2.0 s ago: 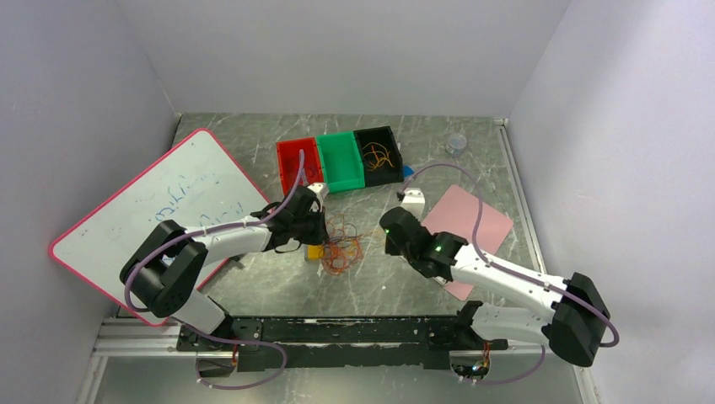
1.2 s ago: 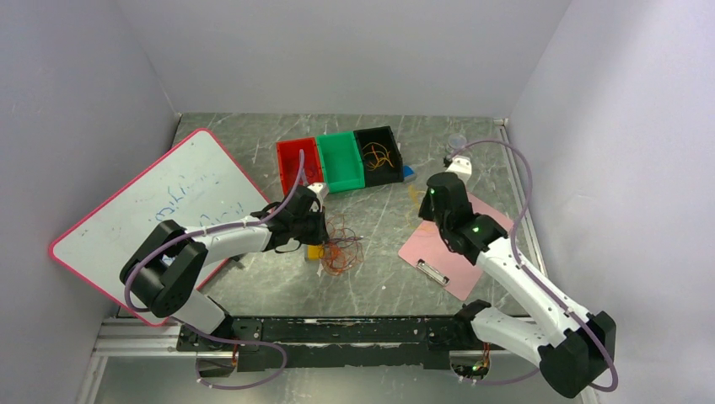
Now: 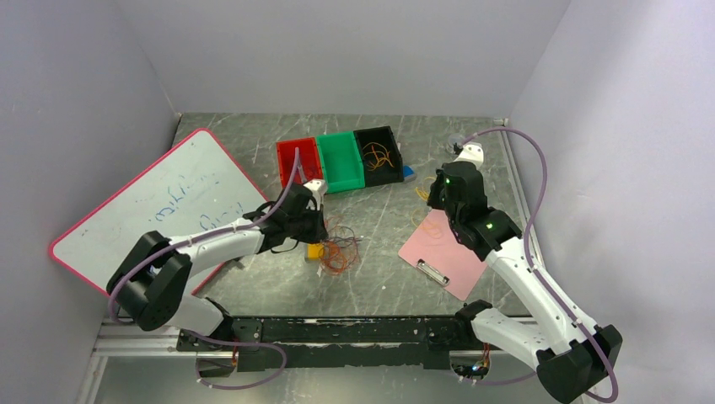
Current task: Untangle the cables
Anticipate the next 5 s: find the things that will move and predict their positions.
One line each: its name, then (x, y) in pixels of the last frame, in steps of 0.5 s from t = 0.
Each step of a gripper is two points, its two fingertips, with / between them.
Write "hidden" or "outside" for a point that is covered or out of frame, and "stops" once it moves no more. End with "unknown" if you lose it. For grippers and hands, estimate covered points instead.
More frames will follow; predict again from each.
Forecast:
yellow cable: (426, 204) (420, 198) (416, 186) (415, 153) (399, 135) (388, 139) (379, 143) (378, 150) (378, 156) stops
robot's left gripper: (327, 236)/(328, 236) (326, 228)/(331, 229) (326, 220)/(334, 222) (318, 216)/(326, 217) (294, 197)/(302, 197) (288, 197)/(296, 198) stops
robot's right gripper: (434, 185)/(434, 185) (429, 181)/(429, 181) (426, 164)/(426, 164) (420, 124)/(420, 124) (403, 93)/(403, 93) (385, 87)/(385, 87) (375, 106)/(375, 106) (375, 124)/(375, 124) (372, 145)/(372, 145) (371, 166)/(371, 166) (368, 153)/(376, 152)

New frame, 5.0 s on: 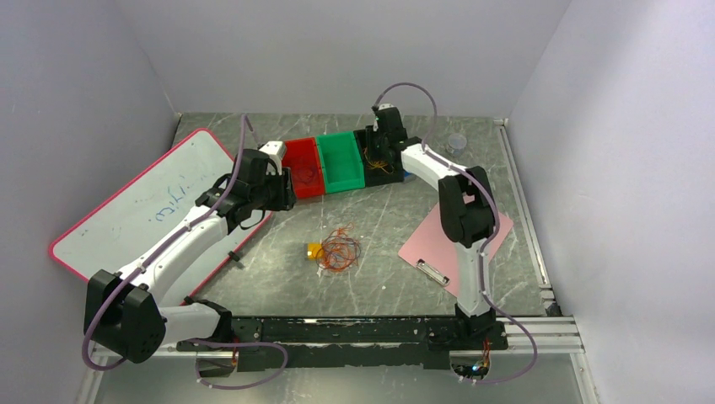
robot's left gripper: (284, 198)/(296, 199) (284, 197)/(296, 198) (285, 198)/(297, 199) (285, 198)/(296, 199) (286, 199)/(296, 199) (285, 199)/(297, 199) (285, 198)/(297, 199) (285, 198)/(297, 199) (285, 198)/(297, 199) (294, 208)/(305, 209) (309, 235)/(324, 237)
robot's right gripper: (368, 153)/(376, 153) (371, 133)/(384, 132) (370, 139)/(379, 139) (372, 161)/(376, 161) (373, 168)/(376, 168) (374, 162)/(379, 162) (376, 135)/(385, 134) (386, 138)/(397, 138) (401, 177)/(412, 178) (406, 209)/(418, 209) (377, 246)/(389, 244)

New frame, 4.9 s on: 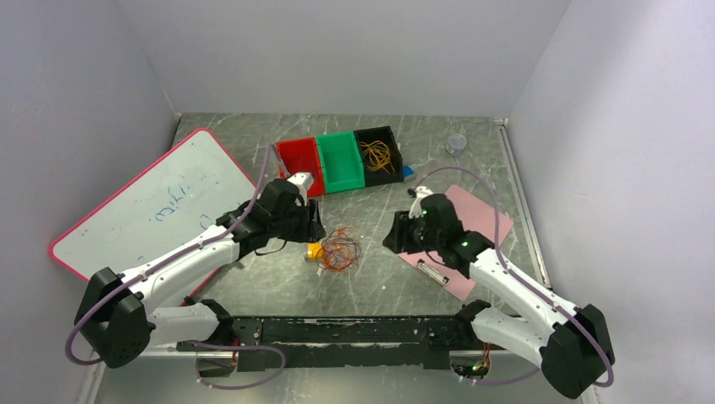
orange cable: (337, 248) (337, 248) (337, 248) (337, 248) (339, 247) (340, 246) (340, 244) (341, 242) (342, 240) (350, 231) (352, 228)
orange cable: (337, 252) (337, 252) (337, 252) (337, 252) (339, 252) (340, 251) (341, 250) (342, 248) (343, 247) (351, 238) (353, 237)
dark purple cable: (343, 250) (343, 250) (343, 250) (343, 250) (344, 248) (344, 248) (344, 247) (345, 246) (345, 246) (351, 235) (352, 232)
robot's left gripper: (311, 232)/(325, 233) (305, 247)/(322, 249) (311, 251)/(318, 251) (317, 246)/(317, 246) (327, 231)/(327, 231) (331, 224)/(331, 224) (332, 220)/(332, 220) (337, 211)/(337, 211) (346, 197)/(346, 197) (360, 184)/(360, 184) (364, 182)/(364, 182)
robot's right gripper: (384, 242)/(395, 240) (364, 252)/(375, 250) (363, 251)/(375, 249) (365, 243)/(377, 241) (375, 226)/(392, 225) (376, 223)/(400, 221) (378, 221)/(403, 216) (380, 222)/(410, 216) (379, 220)/(408, 208) (375, 225)/(401, 203) (354, 228)/(369, 205)

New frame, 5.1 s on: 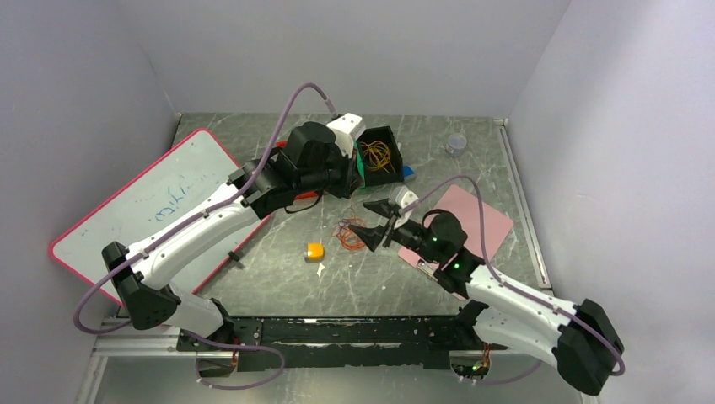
orange cable: (352, 228) (356, 219) (357, 199) (349, 181) (339, 164) (350, 149) (350, 161) (354, 176) (354, 173) (352, 160) (349, 152)
orange cable: (353, 237) (356, 239) (361, 240) (361, 251) (364, 254) stops
dark purple cable: (352, 232) (356, 236) (361, 238) (362, 255) (364, 259) (366, 258) (371, 256) stops
robot's left gripper: (364, 182)/(364, 182) (370, 173)/(370, 173) (359, 123)/(360, 123) (333, 76)/(333, 76) (297, 43)/(297, 43) (317, 66)/(317, 66) (317, 102)/(317, 102) (328, 143)/(328, 143) (324, 143)/(324, 143) (331, 136)/(331, 136) (342, 140)/(343, 140)
robot's right gripper: (349, 224)/(362, 204) (340, 207)/(342, 205) (343, 227)/(344, 225) (350, 243)/(352, 241) (354, 244)/(356, 242) (362, 222)/(362, 222) (370, 186)/(370, 186) (377, 177)/(377, 177) (370, 167)/(370, 167) (363, 145)/(363, 145) (357, 131)/(357, 131)

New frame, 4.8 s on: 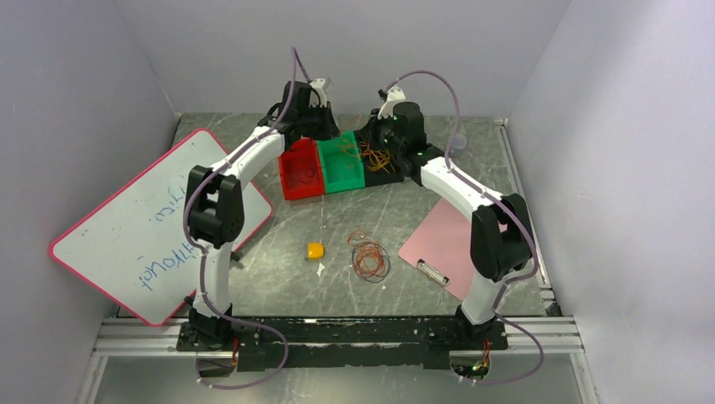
orange cable: (350, 150) (347, 158) (344, 160) (340, 163) (337, 161) stops
robot's left gripper: (341, 135)/(342, 135) (335, 142)/(341, 142) (307, 130)/(317, 130) (285, 143)/(295, 142) (283, 149)/(293, 149) (281, 148)/(290, 148) (280, 148)/(289, 148) stops
robot's right gripper: (360, 132)/(360, 132) (353, 137)/(353, 137) (350, 138)/(350, 138) (342, 145)/(343, 144) (335, 145)/(345, 142) (328, 146)/(343, 140) (334, 143)/(341, 141) (322, 157)/(332, 150) (329, 157)/(338, 147) (327, 166)/(334, 157) (330, 155)/(331, 154)

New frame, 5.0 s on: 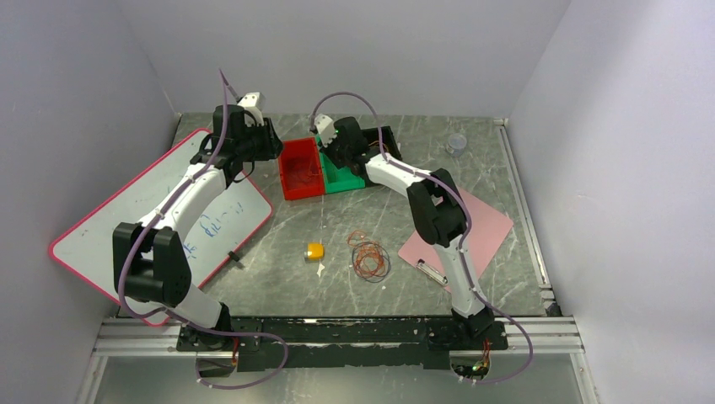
robot's left gripper: (275, 147)/(284, 146) (275, 146)/(283, 146) (275, 146)/(283, 146) (275, 146)/(283, 146) (274, 147)/(284, 146) (278, 150)/(292, 150) (335, 210)/(347, 213) (343, 229)/(354, 232) (340, 232)/(351, 234) (341, 233)/(353, 236) (352, 236)/(364, 239)
robot's right gripper: (330, 155)/(331, 154) (345, 151)/(345, 151) (353, 142)/(353, 142) (343, 150)/(350, 146) (345, 151)/(354, 146) (375, 195)/(386, 193) (376, 240)/(387, 241) (367, 237)/(377, 239) (365, 243)/(372, 244) (368, 241)/(368, 241) (375, 237)/(375, 237)

